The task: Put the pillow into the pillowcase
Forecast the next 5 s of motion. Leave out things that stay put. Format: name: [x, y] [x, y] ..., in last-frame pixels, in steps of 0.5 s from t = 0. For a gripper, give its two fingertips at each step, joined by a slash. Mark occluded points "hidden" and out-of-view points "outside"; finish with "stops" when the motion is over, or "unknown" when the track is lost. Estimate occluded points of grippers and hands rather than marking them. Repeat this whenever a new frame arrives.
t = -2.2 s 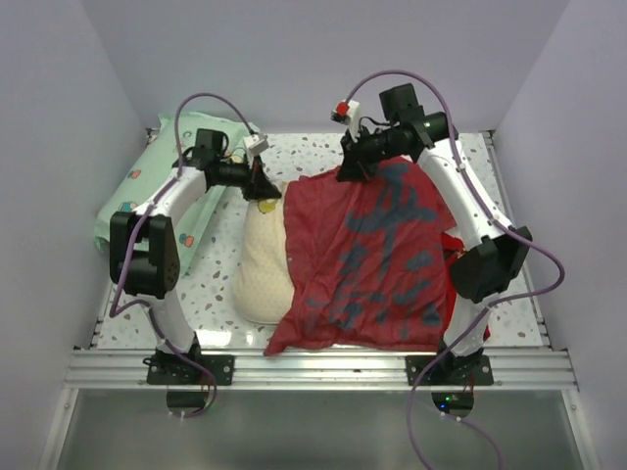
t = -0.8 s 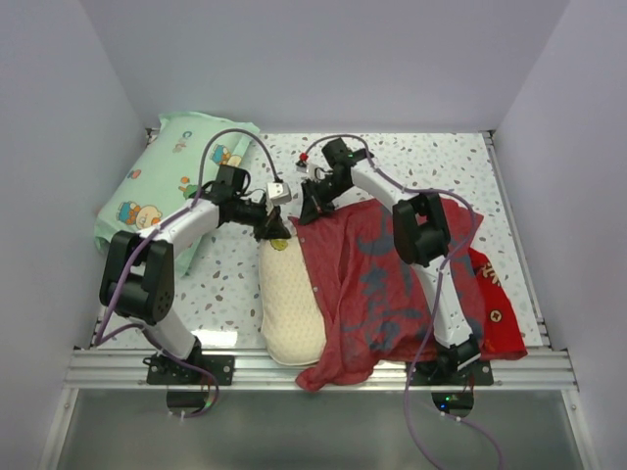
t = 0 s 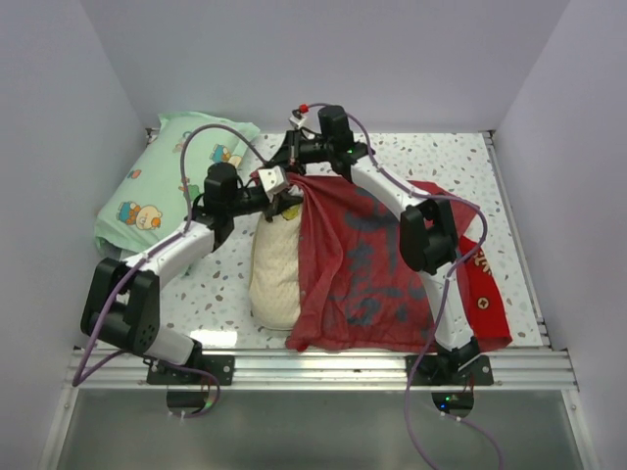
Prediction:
cream pillow with yellow band: [348, 262] [343, 257] [343, 258] [355, 220] [360, 209] [374, 202] [377, 202] [377, 202] [382, 198] [397, 188] [400, 184]
red printed pillowcase: [392, 266] [389, 262] [387, 261] [385, 208] [387, 197] [399, 190] [401, 189] [397, 190] [398, 189] [407, 180] [410, 178]
robot's left gripper: [303, 200]/[303, 200] [272, 191]/[285, 205] [261, 239]/[268, 248] [299, 215]/[299, 215] [294, 220]/[294, 219] [296, 229]/[300, 218] [278, 228]/[289, 222] [316, 254]/[315, 287] [360, 268]/[360, 269] [389, 239]/[389, 240] [394, 234]/[394, 235]
robot's right gripper: [260, 174]/[260, 174] [264, 171]/[264, 171] [269, 166]/[269, 166] [223, 178]/[223, 178] [222, 212]/[225, 210] [322, 238]/[345, 213] [375, 261]/[388, 248] [396, 279]/[411, 265] [406, 240]/[421, 232] [446, 236]/[462, 236] [434, 235]/[449, 241]

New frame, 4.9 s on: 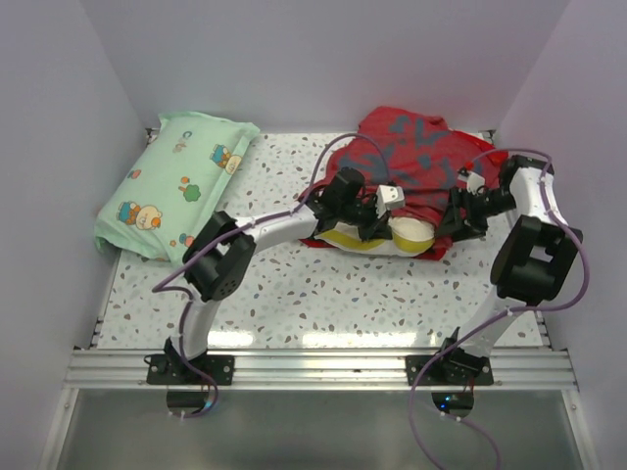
cream pillow with yellow band: [400, 184] [400, 182] [397, 176] [391, 176] [379, 174] [381, 172] [382, 171] [383, 170] [366, 114] [343, 168] hidden
red printed pillowcase: [409, 178] [410, 177] [404, 175] [400, 173] [393, 171] [396, 169] [397, 168] [398, 168] [385, 123] [338, 146] [381, 108]
robot's left gripper: [393, 235]/[393, 236] [401, 229]/[401, 230] [401, 209]/[401, 209] [386, 191]/[391, 196] [285, 197]/[296, 212] [254, 220]/[262, 243] [288, 220]/[292, 236] [299, 220]/[299, 221] [230, 95]/[231, 95] [194, 17]/[195, 18] outside
robot's right gripper: [435, 235]/[448, 240] [438, 243]/[449, 248] [439, 217]/[439, 217] [424, 202]/[425, 202] [433, 177]/[433, 177] [437, 155]/[437, 155] [437, 152]/[437, 152] [437, 150]/[437, 151] [470, 85]/[471, 85] [484, 62]/[484, 62] [565, 7]/[566, 7]

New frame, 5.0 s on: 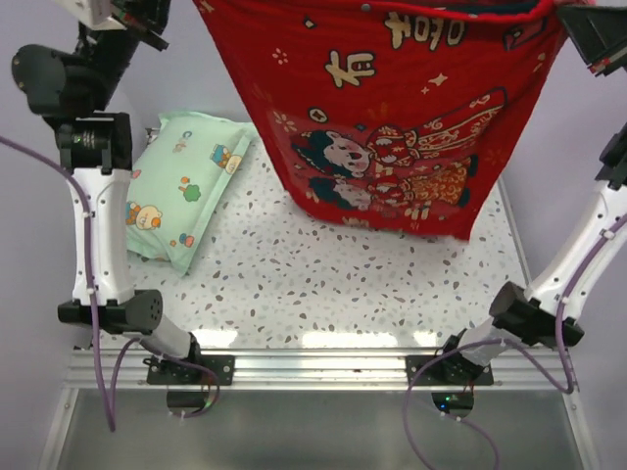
red printed pillowcase: [382, 108] [365, 106] [329, 147] [341, 195] [362, 232] [366, 242] [360, 240] [338, 239] stops
robot's left gripper: outside outside outside outside [292, 94]/[317, 115] [262, 211]/[283, 228] [266, 216]/[287, 222] [261, 161]/[286, 173] [274, 195]/[296, 208] stops
robot's right gripper: [565, 7]/[566, 7] [555, 30]/[555, 30] [554, 45]/[555, 44] [511, 114]/[511, 114] [506, 171]/[538, 179] [423, 211]/[439, 202] [398, 251]/[407, 242] [343, 250]/[349, 240] [416, 244]/[429, 235] [440, 249]/[457, 243] [429, 257]/[441, 257]

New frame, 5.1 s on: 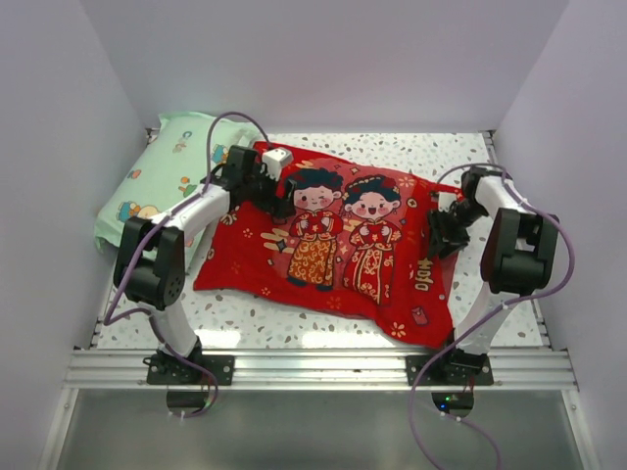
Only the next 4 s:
red printed pillowcase: [333, 240] [334, 240] [340, 241] [342, 239] [347, 237] [349, 236] [356, 227] [371, 203] [372, 203]
robot's left gripper: [273, 200]/[295, 212] [273, 199]/[296, 211] [267, 199]/[290, 209] [263, 205]/[286, 218] [257, 221]/[280, 235] [228, 232]/[253, 247] [255, 224]/[277, 237] [237, 166]/[265, 179] [218, 230]/[246, 243]
robot's right gripper: [428, 257]/[439, 258] [431, 255]/[438, 256] [470, 250]/[471, 250] [469, 271]/[470, 271] [467, 234]/[494, 230] [424, 238]/[450, 227] [418, 242]/[441, 240] [438, 187]/[469, 182] [422, 255]/[452, 250]

